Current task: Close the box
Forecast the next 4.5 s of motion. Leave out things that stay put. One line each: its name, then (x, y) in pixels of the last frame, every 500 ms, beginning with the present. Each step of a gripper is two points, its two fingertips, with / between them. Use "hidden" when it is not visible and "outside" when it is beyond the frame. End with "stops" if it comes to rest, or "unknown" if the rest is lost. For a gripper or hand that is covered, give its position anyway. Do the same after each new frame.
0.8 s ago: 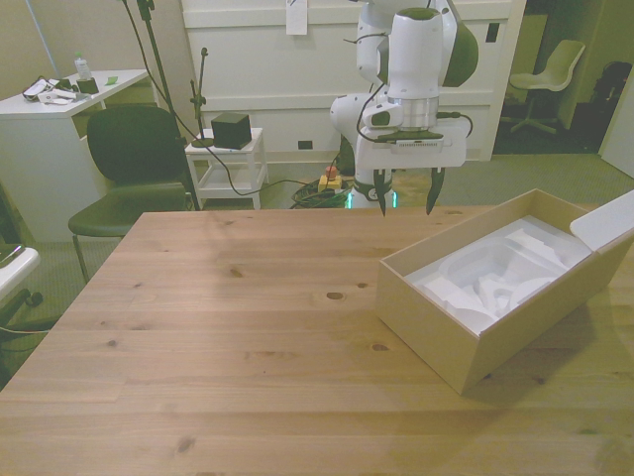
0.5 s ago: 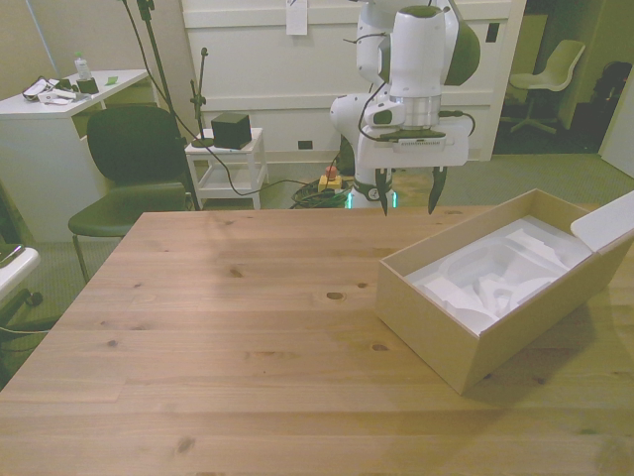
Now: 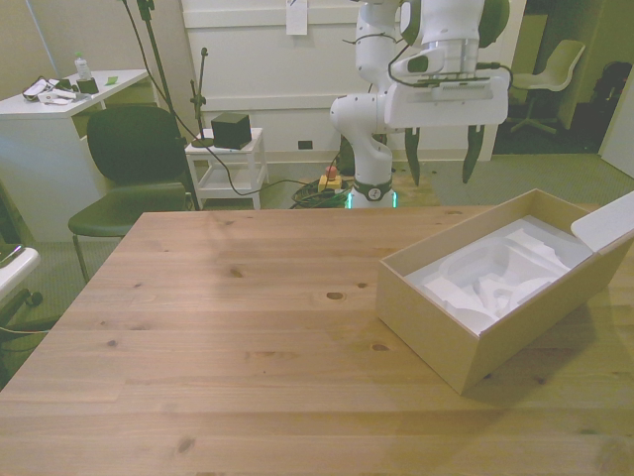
robot gripper: (417, 184)/(465, 182) (460, 150)/(510, 151) (506, 117)/(558, 122) (565, 99)/(612, 108) (609, 111)/(632, 123) (625, 121)/(632, 133) outside outside outside outside

